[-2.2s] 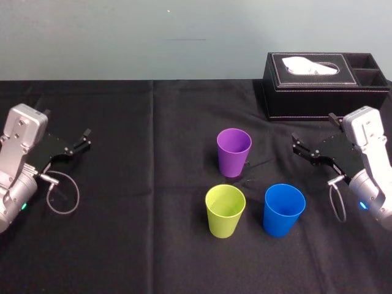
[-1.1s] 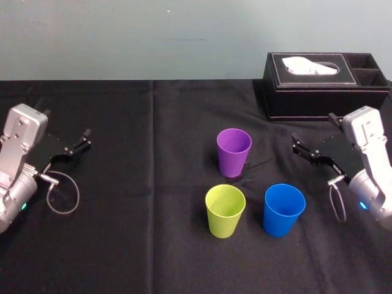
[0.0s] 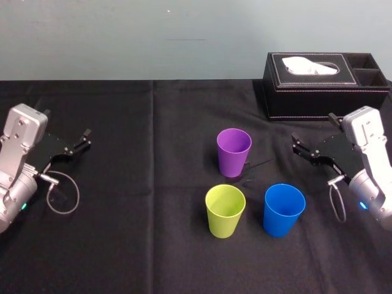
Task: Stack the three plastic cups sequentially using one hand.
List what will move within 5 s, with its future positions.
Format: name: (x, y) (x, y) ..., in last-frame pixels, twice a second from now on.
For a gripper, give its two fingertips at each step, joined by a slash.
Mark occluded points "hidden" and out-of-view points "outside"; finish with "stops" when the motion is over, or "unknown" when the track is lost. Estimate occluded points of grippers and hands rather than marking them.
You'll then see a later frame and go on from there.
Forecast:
blue plastic cup: (283, 209) (283, 209) (283, 209) (283, 209) (283, 209) (283, 209) (283, 209) (282, 210) (286, 200) (292, 189) (289, 164)
robot's right gripper: (294, 132)/(328, 115) (303, 133)/(338, 117) (316, 163)/(347, 144) (314, 213)/(340, 184) (294, 229)/(317, 200) (281, 224)/(303, 197) (268, 220)/(290, 193) (270, 217)/(288, 195) (272, 215)/(287, 196) (275, 208)/(292, 190) (282, 163)/(303, 148)

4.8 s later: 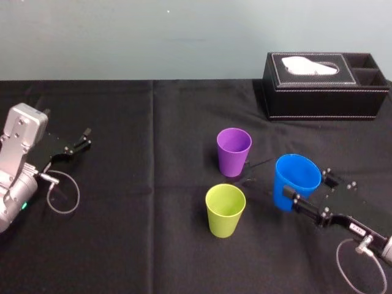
blue plastic cup: (295, 181) (281, 138) (260, 110) (243, 116) (236, 127) (235, 138) (234, 148) stops
robot's right gripper: (284, 184)/(304, 167) (268, 137)/(289, 122) (247, 110)/(269, 96) (231, 116)/(252, 103) (225, 126)/(244, 112) (223, 130)/(243, 117) (221, 133)/(247, 114) (221, 133)/(248, 115) (239, 144)/(267, 125) (255, 183)/(281, 161) (244, 220)/(266, 194)

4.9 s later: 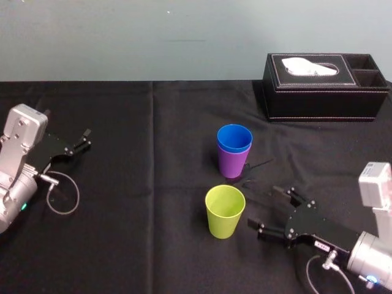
lime green plastic cup: (225, 210) (225, 210) (225, 210) (225, 210) (225, 210) (226, 210) (235, 190) (248, 150) (251, 117) (242, 111) (238, 116)
robot's right gripper: (248, 216)/(270, 190) (228, 225)/(250, 196) (212, 221)/(233, 193) (208, 220)/(228, 193) (211, 217)/(226, 196) (211, 216)/(226, 196) (218, 201)/(236, 180) (233, 152)/(253, 134) (235, 117)/(256, 103) (226, 112)/(246, 98) (224, 116)/(243, 103)

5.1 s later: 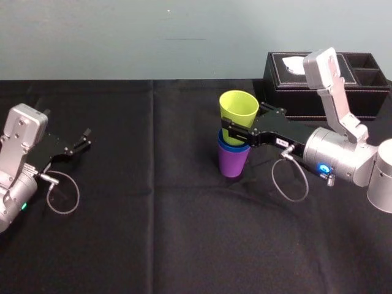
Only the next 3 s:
lime green plastic cup: (238, 117) (237, 121) (236, 130) (235, 143) stops
robot's right gripper: (223, 119)/(242, 106) (222, 123)/(241, 110) (220, 124)/(245, 107) (219, 125)/(246, 107) (229, 106)/(257, 89) (310, 83)/(343, 76) (303, 124)/(333, 119)

